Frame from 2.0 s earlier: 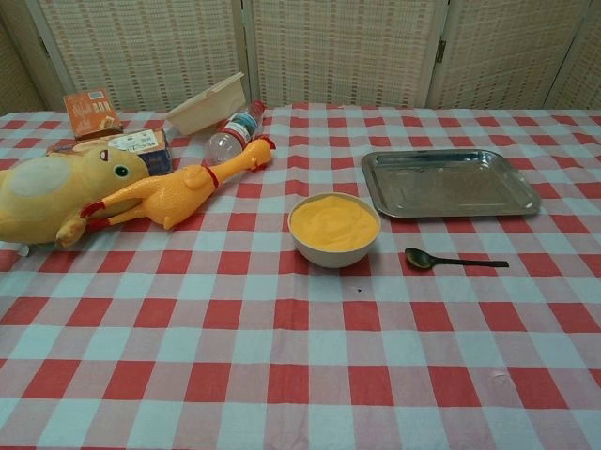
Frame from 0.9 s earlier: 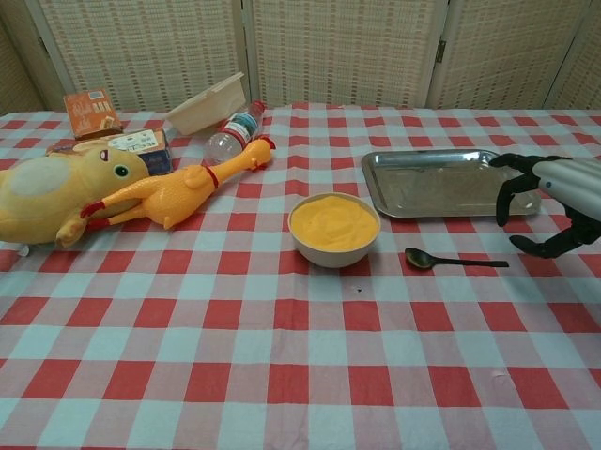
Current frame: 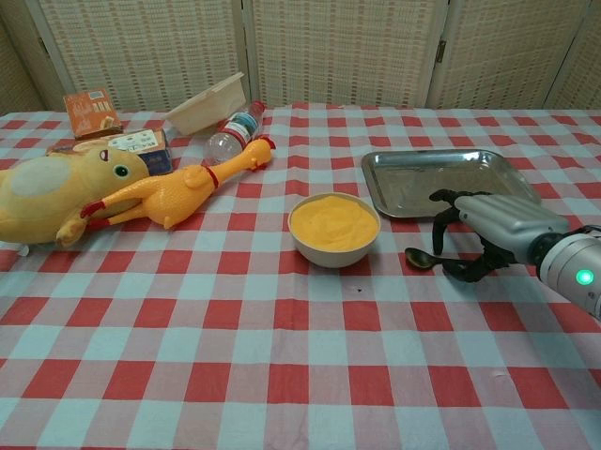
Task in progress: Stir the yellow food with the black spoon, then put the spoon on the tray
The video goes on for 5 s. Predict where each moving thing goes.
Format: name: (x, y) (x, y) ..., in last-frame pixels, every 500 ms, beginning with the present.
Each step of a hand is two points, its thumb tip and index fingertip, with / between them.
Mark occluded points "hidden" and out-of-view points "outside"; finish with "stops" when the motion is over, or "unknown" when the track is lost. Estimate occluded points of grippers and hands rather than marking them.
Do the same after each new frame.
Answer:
black spoon: (453, 261) (453, 261) (453, 262) (458, 256) (440, 215) (370, 190) (358, 206) stops
five-fingered robot hand: (444, 264)/(438, 253) (438, 262)/(437, 256) (438, 265)/(437, 259) (443, 261)/(443, 253) (425, 220)/(426, 213) (357, 195)/(357, 188) (343, 215)/(339, 204) (370, 191)/(362, 174) (403, 197)/(398, 184) (405, 200)/(401, 189) (405, 202)/(402, 193)

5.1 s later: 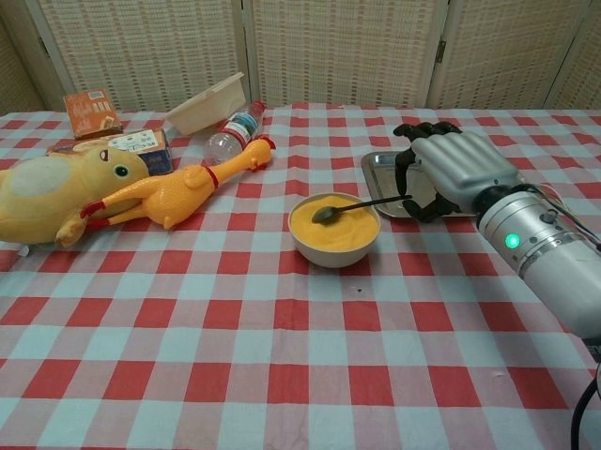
black spoon: (358, 206) (356, 206) (354, 203) (349, 194) (348, 201) (357, 205) (349, 196) (362, 209) (378, 205) (373, 215) (371, 203)
five-fingered robot hand: (405, 202)/(402, 194) (404, 203)/(404, 196) (401, 198)/(403, 192) (397, 187)/(398, 181) (395, 194)/(396, 188) (408, 196)/(409, 191) (399, 190)/(401, 184) (415, 201)/(416, 196) (431, 194)/(433, 188) (423, 201)/(424, 195) (423, 194)/(425, 188)

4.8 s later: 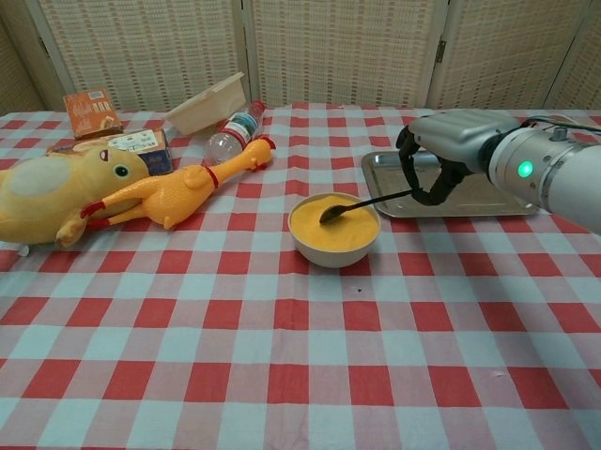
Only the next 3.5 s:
black spoon: (363, 203) (383, 202) (368, 226) (358, 207) (356, 195) (363, 211) (363, 194) (398, 176)
five-fingered robot hand: (413, 194)/(415, 188) (438, 194)/(439, 188) (419, 216)/(421, 210) (407, 200)/(409, 195) (406, 192)/(408, 187) (415, 209)/(416, 203) (416, 193)/(418, 188) (447, 176)/(450, 171)

